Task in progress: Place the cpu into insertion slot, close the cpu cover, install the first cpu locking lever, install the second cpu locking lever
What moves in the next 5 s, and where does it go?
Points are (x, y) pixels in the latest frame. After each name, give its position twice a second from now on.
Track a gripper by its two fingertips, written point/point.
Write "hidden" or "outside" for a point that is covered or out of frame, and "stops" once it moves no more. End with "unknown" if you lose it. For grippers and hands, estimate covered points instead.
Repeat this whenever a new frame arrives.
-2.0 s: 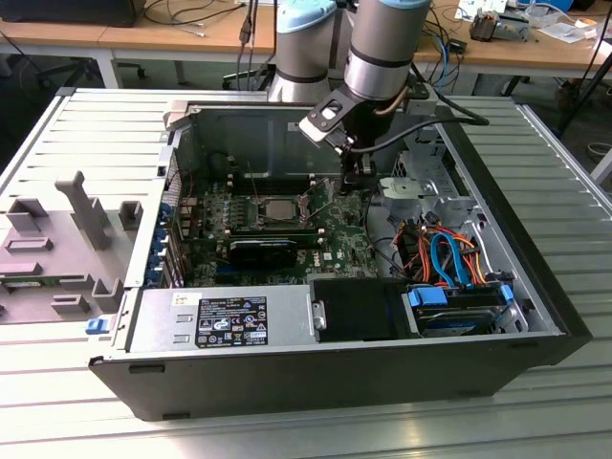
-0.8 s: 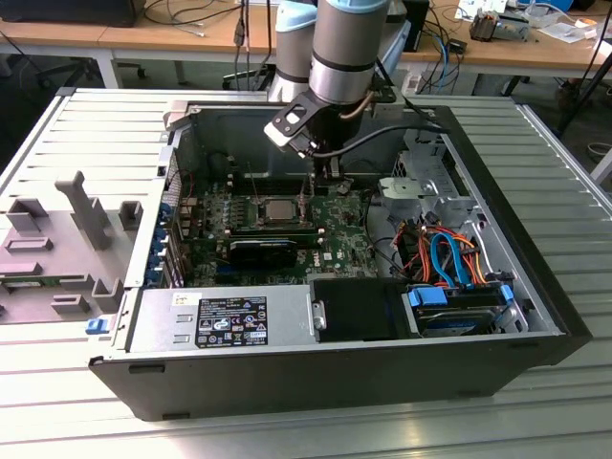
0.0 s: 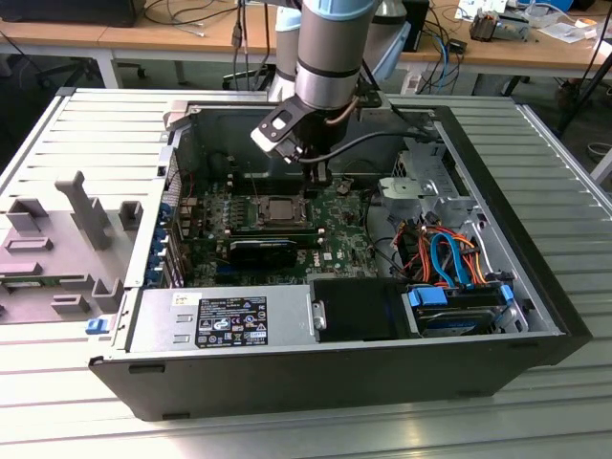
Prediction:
gripper: (310, 197)/(310, 196) (304, 201)/(304, 201) (299, 205)/(299, 205) (285, 209)/(285, 208) (270, 210)/(270, 210) (267, 214)/(267, 214) (267, 214)/(267, 214) (267, 209)/(267, 209) (274, 206)/(274, 206) (277, 199)/(277, 199) (277, 189)/(277, 189)

